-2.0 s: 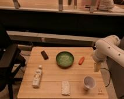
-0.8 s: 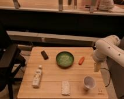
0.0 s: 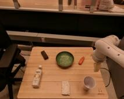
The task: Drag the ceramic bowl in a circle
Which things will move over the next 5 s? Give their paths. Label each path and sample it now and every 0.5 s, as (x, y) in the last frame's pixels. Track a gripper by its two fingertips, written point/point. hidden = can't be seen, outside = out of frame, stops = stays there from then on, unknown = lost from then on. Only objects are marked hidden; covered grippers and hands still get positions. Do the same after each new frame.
robot's right gripper: (95, 71)/(91, 57) (89, 69)/(84, 55) (85, 68)/(78, 55) (83, 67)/(75, 56) (82, 67)/(73, 56) (80, 67)/(71, 57) (79, 68)/(69, 58) (79, 68)/(69, 59) (79, 69)/(69, 60) (79, 69)/(69, 60) (78, 69)/(69, 61)

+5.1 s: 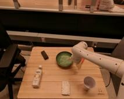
green ceramic bowl: (65, 60) (65, 60) (65, 60) (65, 60) (65, 60) (66, 60) (66, 62) (64, 62) (62, 63) (61, 63) (60, 64)
robot's right gripper: (78, 70)/(69, 61) (78, 70)/(69, 62) (78, 71)/(69, 63) (79, 71)/(69, 63) (78, 71)/(70, 64) (76, 69)/(72, 66) (73, 68)/(72, 67) (72, 68)/(70, 67) (70, 68)/(69, 67) stops

